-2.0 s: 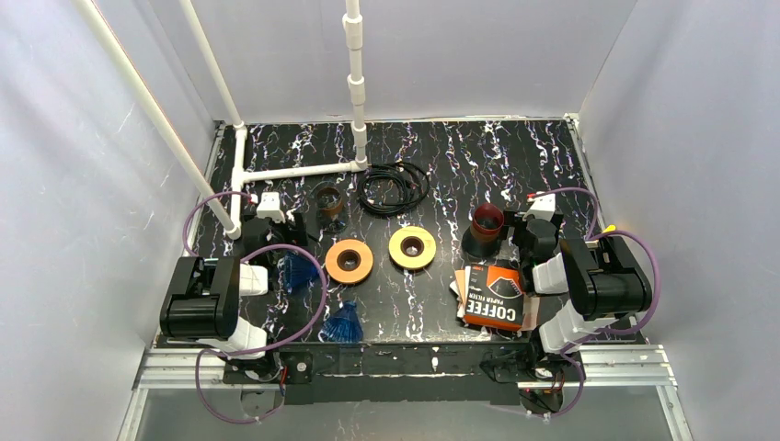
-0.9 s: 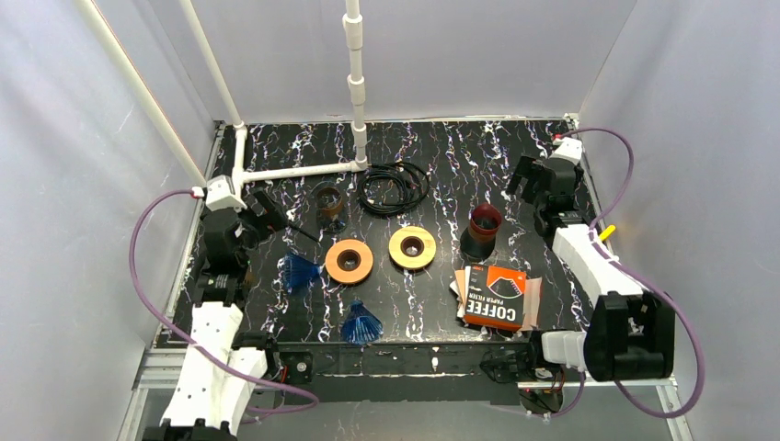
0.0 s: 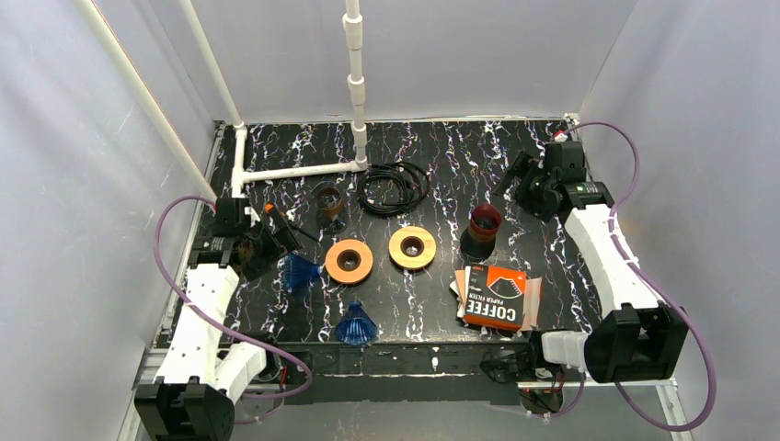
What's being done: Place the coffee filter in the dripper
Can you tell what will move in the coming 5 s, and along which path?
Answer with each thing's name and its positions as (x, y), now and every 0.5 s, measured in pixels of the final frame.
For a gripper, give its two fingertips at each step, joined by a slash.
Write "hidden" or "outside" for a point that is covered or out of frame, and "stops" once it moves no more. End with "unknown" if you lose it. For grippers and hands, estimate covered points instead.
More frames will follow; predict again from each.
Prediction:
orange wooden ring holder: (349, 261) (349, 261) (349, 261) (349, 261) (349, 261) (347, 259) (345, 252) (347, 249) (348, 245) (353, 244) (354, 239)
blue ribbed cone dripper: (300, 272) (300, 272) (300, 272) (296, 271) (293, 268) (293, 260) (295, 254) stops
robot's left gripper: (271, 267)/(302, 245) (285, 256)/(318, 238) (311, 249)/(347, 243) (314, 267)/(346, 255) (321, 276)/(344, 266) (325, 274)/(338, 268) (320, 261)/(334, 254) (314, 256)/(328, 249) (331, 258)/(343, 250) (338, 257)/(350, 249) (335, 254)/(357, 239)
robot's right gripper: (493, 191)/(522, 208) (434, 206)/(466, 210) (417, 224)/(449, 224) (420, 222)/(453, 222) (421, 222)/(454, 221) (420, 220)/(453, 220) (412, 212)/(444, 215) (388, 208)/(414, 217) (370, 215)/(389, 228) (364, 230)/(367, 232) (366, 227)/(367, 228)

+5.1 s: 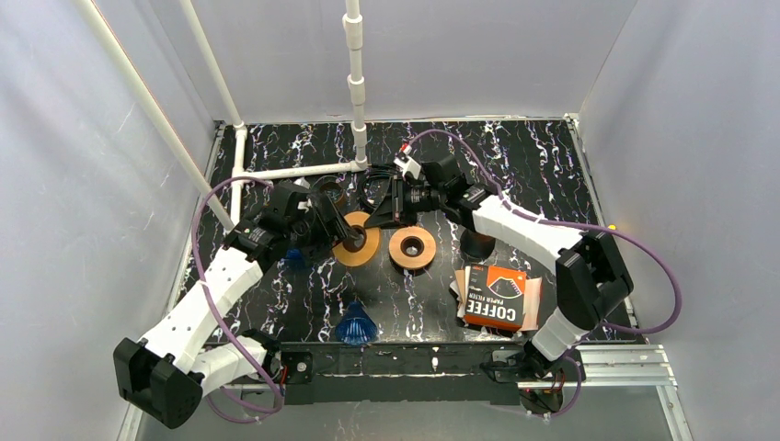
orange wooden ring holder: (355, 239) (385, 213) (396, 193) (400, 178) (401, 176) (401, 175) (396, 182) (386, 187) (358, 190) (342, 181) (332, 169)
robot's left gripper: (335, 252)/(358, 236) (335, 234)/(363, 218) (363, 211)/(386, 197) (388, 190)/(399, 179) (383, 182)/(391, 173) (385, 178)/(388, 174) (384, 182)/(385, 181) (370, 187)/(372, 185) (343, 190)/(344, 188) (328, 179)/(329, 177) (319, 169)/(320, 166)
robot's right gripper: (366, 225)/(367, 226) (398, 201)/(399, 201) (417, 178)/(417, 179) (415, 166)/(416, 166) (417, 165)/(417, 165) (421, 163)/(421, 164) (427, 165)/(438, 175) (430, 169)/(446, 179) (433, 175)/(450, 185) stops

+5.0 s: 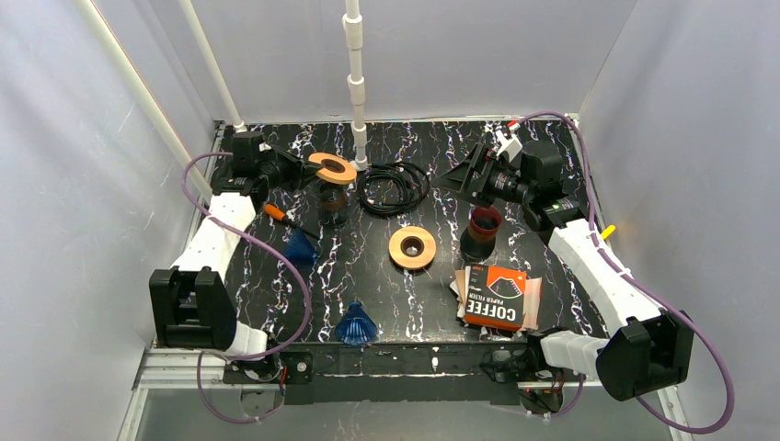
orange wooden ring holder: (331, 168) (331, 171) (330, 179) (330, 182) stops
robot's left gripper: (319, 169)/(320, 166) (319, 173)/(320, 170) (317, 181)/(318, 178) (316, 190)/(318, 183) (312, 199)/(318, 184) (305, 211)/(315, 190) (297, 223)/(311, 205) (295, 229)/(313, 214) (326, 244)/(346, 231) (355, 252)/(377, 243) (338, 245)/(364, 242)

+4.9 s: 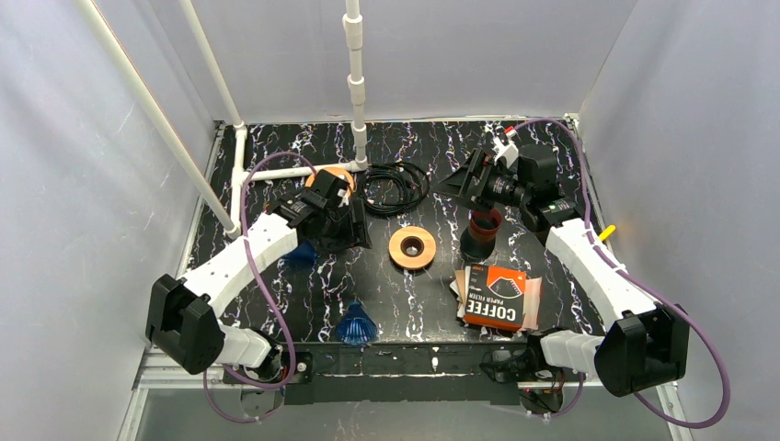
blue ribbed cone dripper: (297, 247) (297, 247) (297, 247) (301, 255) (303, 257) (304, 259) (305, 261) (299, 255) (324, 237) (367, 237) (392, 258)
robot's left gripper: (346, 251)/(370, 246) (302, 233)/(330, 231) (286, 235)/(313, 227) (292, 249)/(315, 242) (302, 256)/(317, 249) (313, 246)/(315, 245) (315, 248)/(317, 247) (307, 250)/(309, 249) (320, 228)/(322, 228) (377, 241)/(378, 242) (391, 266)/(391, 269)
robot's right gripper: (434, 187)/(451, 198) (434, 187)/(451, 199) (434, 190)/(452, 201) (435, 190)/(453, 202) (436, 190)/(454, 202) (436, 192)/(454, 205) (436, 192)/(454, 205) (436, 193)/(454, 205) (434, 193)/(452, 206) (431, 193)/(450, 205) (415, 206)/(432, 214)

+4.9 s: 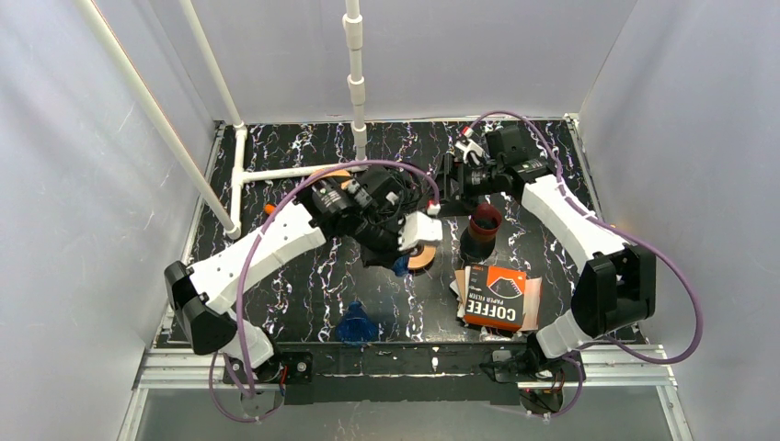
blue ribbed cone dripper: (392, 258) hidden hidden (401, 244) (403, 228) (402, 229) (403, 230) (402, 230) (392, 229) (374, 222) (353, 184)
robot's left gripper: (392, 264)/(392, 266) (387, 259)/(386, 261) (390, 255)/(388, 261) (392, 206)/(398, 250) (354, 193)/(392, 216) (354, 222)/(392, 218) (379, 240)/(401, 235) (390, 239)/(392, 238) (381, 239)/(383, 238) (361, 233)/(364, 232) (344, 197)/(347, 195)
robot's right gripper: (418, 205)/(436, 213) (393, 229)/(405, 231) (397, 236)/(397, 236) (404, 228)/(404, 228) (408, 219)/(408, 219) (407, 219)/(407, 219) (406, 220)/(406, 220) (405, 224)/(407, 223) (391, 216)/(414, 210) (398, 208)/(423, 202) (402, 209)/(427, 204)

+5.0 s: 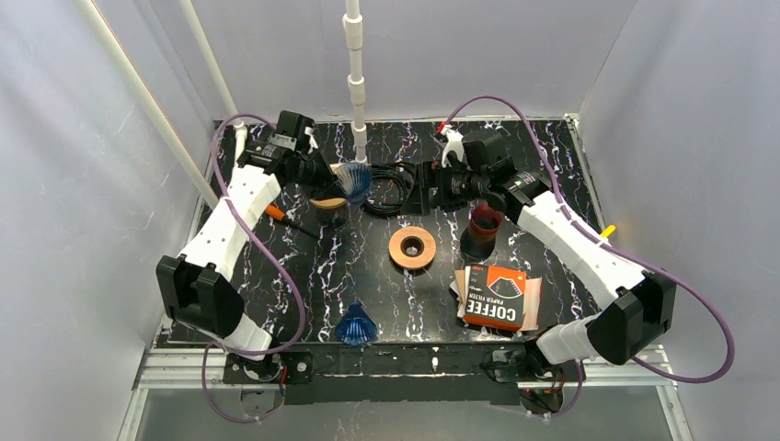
blue ribbed cone dripper: (351, 182) (324, 163) (317, 163) (321, 170) stops
robot's left gripper: (343, 194)/(345, 193) (317, 179)/(319, 177) (310, 177)/(312, 175) (315, 185)/(317, 183) (316, 187)/(318, 185) (314, 191)/(323, 181) (309, 192)/(324, 176) (300, 198)/(318, 182) (297, 202)/(316, 186) stops
robot's right gripper: (402, 209)/(427, 205) (404, 209)/(430, 205) (405, 209)/(431, 205) (405, 209)/(431, 205) (405, 209)/(432, 205) (406, 208)/(432, 204) (399, 205)/(424, 201) (369, 183)/(392, 181) (332, 169)/(355, 169) (334, 178)/(357, 178) (336, 180)/(361, 178)

